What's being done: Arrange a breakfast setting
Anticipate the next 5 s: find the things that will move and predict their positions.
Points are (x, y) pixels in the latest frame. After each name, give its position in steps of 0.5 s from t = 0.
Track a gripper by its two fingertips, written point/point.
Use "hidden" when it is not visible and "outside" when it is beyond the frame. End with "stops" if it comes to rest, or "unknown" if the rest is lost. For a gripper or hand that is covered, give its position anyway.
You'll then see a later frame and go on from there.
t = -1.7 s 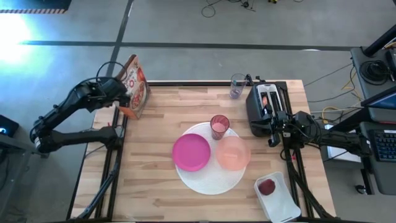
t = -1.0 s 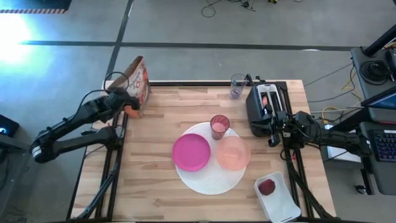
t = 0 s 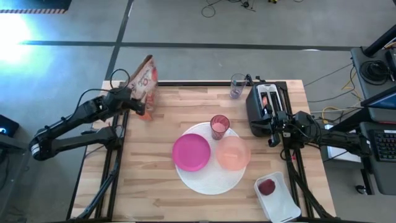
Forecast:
orange cereal box: (142, 89) (154, 94) (166, 99) (175, 103) (175, 101) (175, 100) stops
robot's left gripper: (140, 100)/(140, 100) (156, 103)/(156, 103) (166, 110)/(166, 110) (166, 108)/(167, 111) (163, 109)/(168, 117) (159, 107)/(163, 115) (164, 106)/(169, 115) (159, 113)/(164, 122) (159, 115)/(167, 123) (161, 115)/(168, 123) (165, 111)/(173, 118)

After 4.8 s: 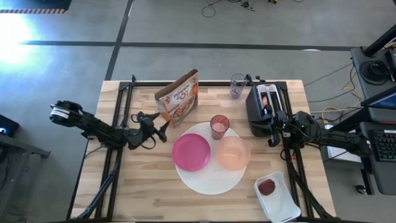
orange cereal box: (178, 99) (177, 98) (176, 98) (176, 96) (176, 94) (177, 92) (178, 102) (180, 115) (182, 136) (189, 154) (192, 161)
robot's left gripper: (162, 113)/(170, 121) (167, 109)/(176, 114) (171, 112)/(177, 115) (176, 114)/(177, 114) (174, 108)/(174, 108) (175, 109)/(175, 109) (175, 107)/(175, 107) (167, 119)/(167, 119) (165, 145)/(165, 145) (173, 160)/(173, 160) (181, 161)/(181, 161)

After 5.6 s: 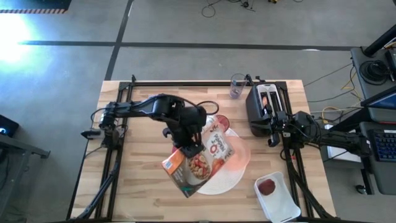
orange cereal box: (199, 159) (201, 164) (205, 165) (213, 166) (216, 168) (217, 170) (217, 170) stops
robot's left gripper: (188, 158)/(188, 158) (194, 158)/(195, 159) (201, 156)/(201, 156) (209, 155)/(209, 155) (213, 155)/(214, 155) stops

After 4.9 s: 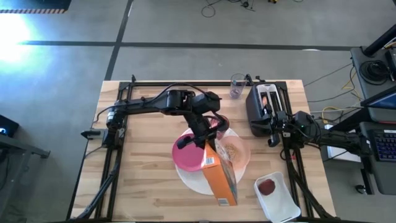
orange cereal box: (220, 169) (218, 166) (212, 166) (206, 163) (198, 153) (190, 138) (164, 110) (142, 92) (132, 89) (127, 87) (128, 87)
robot's left gripper: (214, 155)/(215, 155) (214, 156)/(215, 155) (209, 166)/(209, 166) (199, 167)/(199, 167) (185, 160)/(186, 161) (173, 154)/(174, 155) (152, 124)/(153, 125) (142, 112)/(143, 112) (137, 109)/(137, 110) (133, 107)/(134, 107) (133, 105)/(134, 105)

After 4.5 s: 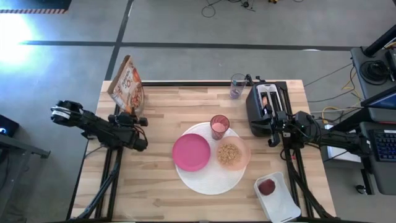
orange cereal box: (127, 87) (128, 87) (128, 86) (129, 86) (131, 86) (133, 86) (134, 89) stops
robot's left gripper: (133, 107)/(134, 107) (133, 105)/(134, 105) (136, 106)/(139, 106) (133, 105)/(140, 105) (130, 103)/(139, 103) (131, 97)/(140, 97) (126, 84)/(136, 86) (128, 84)/(138, 86) (139, 85)/(148, 90) (162, 104)/(170, 108) (159, 113)/(167, 115)

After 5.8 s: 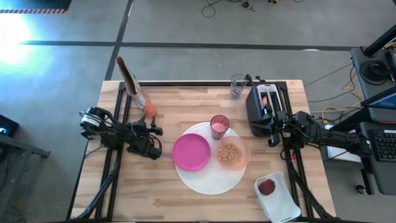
robot's left gripper: (147, 115)/(155, 116) (136, 118)/(145, 118) (153, 125)/(161, 126) (158, 114)/(166, 115) (144, 115)/(152, 115) (146, 125)/(154, 124) (165, 131)/(173, 135) (173, 140)/(180, 146) (177, 135)/(183, 142) (174, 124)/(180, 131) (166, 114)/(173, 121)

